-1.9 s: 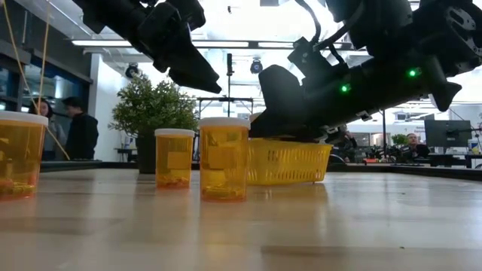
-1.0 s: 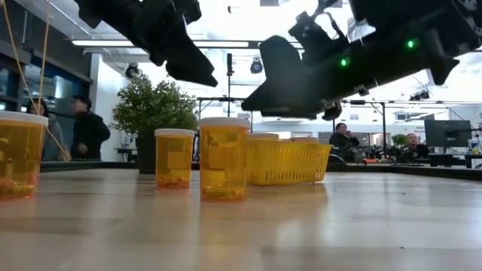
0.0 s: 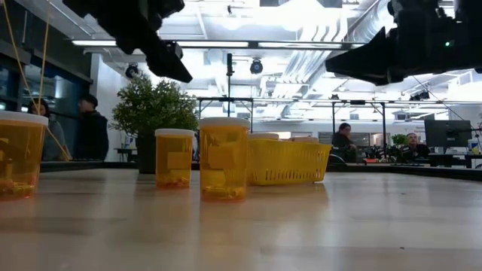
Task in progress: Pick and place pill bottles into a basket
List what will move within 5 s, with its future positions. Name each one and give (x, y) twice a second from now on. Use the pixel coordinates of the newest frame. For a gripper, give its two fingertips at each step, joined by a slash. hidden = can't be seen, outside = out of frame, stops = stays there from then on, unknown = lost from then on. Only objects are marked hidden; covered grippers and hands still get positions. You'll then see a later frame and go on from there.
small amber pill bottle: (174, 158) (174, 158) (174, 158) (174, 158) (174, 158) (174, 158) (174, 157) (188, 132) (215, 104) (232, 97) (241, 105)
robot's left gripper: (191, 81)/(168, 55) (190, 92)/(165, 75) (190, 130)/(168, 122) (192, 143)/(171, 142) (194, 145)/(173, 143) (192, 154)/(170, 155) (187, 154)/(173, 156) (201, 129)/(187, 128) (225, 105)/(217, 102) (239, 94)/(233, 90) (250, 105)/(244, 102)
robot's right gripper: (327, 63)/(327, 66) (316, 74)/(319, 74) (314, 78)/(318, 79) (314, 81)/(317, 82) (314, 82)/(317, 82) stops

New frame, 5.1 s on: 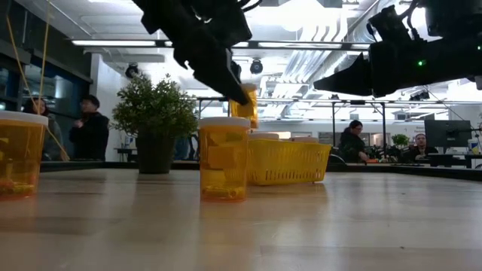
small amber pill bottle: (243, 107) (245, 112) (245, 114) (247, 111) (250, 118) (249, 126) (245, 131) (245, 144) (246, 157) stops
amber pill bottle with white cap: (263, 158) (264, 157) (273, 157) stops
robot's left gripper: (250, 106)/(244, 103) (252, 112)/(246, 109) (251, 112)/(245, 111) (251, 113)/(246, 111) (256, 122)/(251, 121) (255, 123)/(251, 122) (251, 127)/(244, 123) (250, 138)/(243, 135) (247, 137)/(238, 135) (200, 108)/(186, 95) (102, 89)/(51, 65)
robot's right gripper: (314, 85)/(316, 86) (314, 86)/(316, 87) (315, 87)/(316, 88) (315, 87)/(316, 88) (315, 91)/(316, 91) (315, 92)/(317, 92) (315, 92)/(317, 92) (315, 92)/(317, 92) (315, 93)/(317, 93) (316, 96)/(318, 96) (316, 96)/(318, 97)

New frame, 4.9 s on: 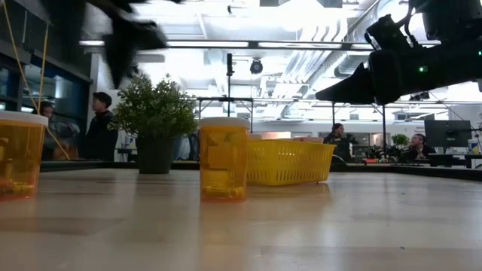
amber pill bottle with white cap: (13, 156) (11, 156) (10, 156) (8, 156) (8, 156) (8, 156) (17, 150) (76, 121) (175, 87) (240, 74) (252, 92)
robot's left gripper: (128, 93)/(90, 72) (80, 85)/(9, 56) (57, 113)/outside (53, 133)/outside (51, 149)/outside (55, 150)/outside (45, 150)/outside (99, 122)/(66, 117) (193, 82)/(178, 73) (254, 72)/(243, 63) (267, 100)/(256, 96)
robot's right gripper: (316, 96)/(318, 97) (316, 95)/(317, 96) (316, 97)/(318, 98) (317, 98)/(318, 99) (317, 101)/(318, 102) (317, 101)/(318, 102) (318, 103)/(319, 104) (317, 102)/(319, 103) (317, 102)/(319, 103) (318, 103)/(319, 104) (318, 106)/(320, 107)

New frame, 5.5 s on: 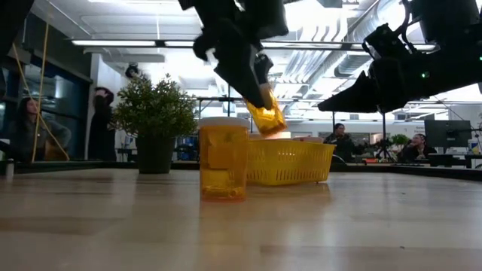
amber pill bottle with white cap: (264, 110) (260, 136) (265, 158) stops
robot's left gripper: (268, 108)/(259, 106) (267, 125)/(256, 124) (248, 119)/(235, 115) (193, 78)/(181, 70) (195, 79)/(178, 62) (175, 97)/(149, 79) (148, 122)/(119, 107) (139, 129)/(109, 115) stops
robot's right gripper: (318, 107)/(320, 108) (319, 109)/(320, 110) (319, 108)/(320, 109) (314, 89)/(314, 92) (286, 66)/(281, 71) (304, 15)/(282, 42) (241, 58)/(234, 75) (217, 98)/(215, 110) (215, 124)/(213, 132) (217, 141)/(213, 146) (206, 144)/(207, 149)

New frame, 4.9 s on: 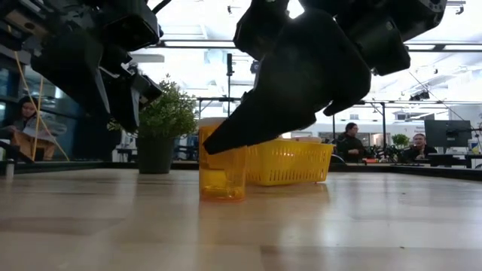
small amber pill bottle: (243, 157) (243, 157) (243, 157) (243, 157) (243, 157) (243, 157) (243, 157) (245, 157) (251, 157) (255, 157) (255, 157)
amber pill bottle with white cap: (265, 158) (265, 158) (265, 158) (265, 158) (265, 158) (265, 158) (265, 158) (267, 158) (276, 158) (282, 158) (282, 158)
amber pill bottle with white cap: (223, 160) (216, 140) (229, 95) (252, 86) (264, 105) (266, 117) (265, 126) (265, 133) (270, 130) (276, 117) (286, 102)
amber pill bottle with white cap: (276, 158) (276, 158) (276, 158) (276, 158) (276, 158) (276, 158) (277, 158) (279, 158) (287, 158) (292, 158) (292, 158)
yellow plastic basket: (276, 162) (276, 162) (276, 162) (276, 162) (276, 162) (276, 162) (276, 162) (278, 162) (285, 162) (289, 162) (289, 162)
robot's left gripper: (137, 131)/(107, 118) (134, 134)/(103, 121) (137, 134)/(108, 123) (136, 135)/(107, 125) (136, 139)/(108, 130) stops
robot's right gripper: (207, 146)/(207, 150) (202, 139)/(204, 144) (203, 65)/(209, 77) (243, 77)/(249, 80) (255, 107)/(260, 111) (252, 116)/(258, 119) (251, 127)/(257, 127) (255, 134)/(261, 136) (259, 132)/(265, 135) (260, 121)/(265, 125) (275, 95)/(278, 108)

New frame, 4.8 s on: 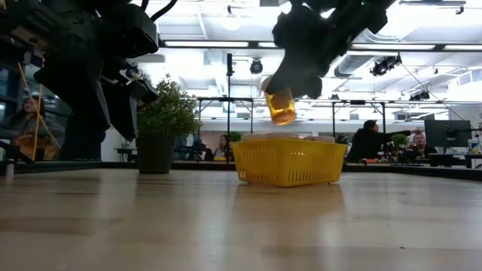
amber pill bottle with white cap: (279, 101) (295, 104) (300, 116) stops
robot's left gripper: (135, 139)/(108, 130) (136, 139)/(109, 130) (137, 138)/(110, 129) (137, 138)/(110, 129) (137, 138)/(110, 129) (137, 138)/(110, 128) (178, 107)/(157, 96) (201, 71)/(181, 52) (201, 71)/(181, 52) stops
robot's right gripper: (265, 95)/(269, 104) (282, 95)/(284, 110) (286, 107)/(288, 122) (286, 108)/(288, 125) (285, 108)/(289, 126) (286, 108)/(290, 126) (286, 106)/(290, 125) (282, 100)/(287, 121) stops

